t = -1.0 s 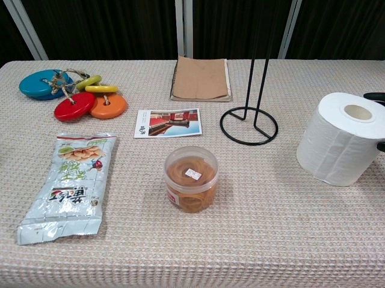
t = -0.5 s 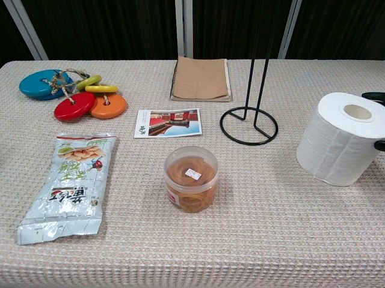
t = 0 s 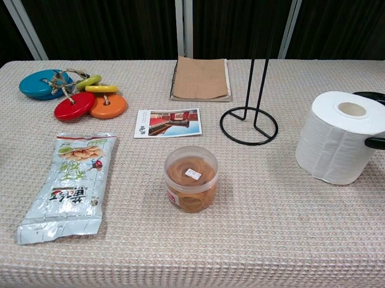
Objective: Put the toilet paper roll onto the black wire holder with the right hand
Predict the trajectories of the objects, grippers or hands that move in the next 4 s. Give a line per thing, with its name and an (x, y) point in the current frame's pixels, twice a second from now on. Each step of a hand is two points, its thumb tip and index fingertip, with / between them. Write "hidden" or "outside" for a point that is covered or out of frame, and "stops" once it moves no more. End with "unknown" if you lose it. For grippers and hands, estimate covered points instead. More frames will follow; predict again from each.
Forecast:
white toilet paper roll: (339, 137) (339, 138) (360, 78) (363, 0) (307, 0) (274, 0) (269, 20) (258, 100) (255, 99)
right black robot hand: (366, 142)/(352, 96) (360, 148)/(355, 102) outside outside outside outside (285, 8)/(286, 0) (286, 46)/(287, 5) (355, 97)/(348, 24)

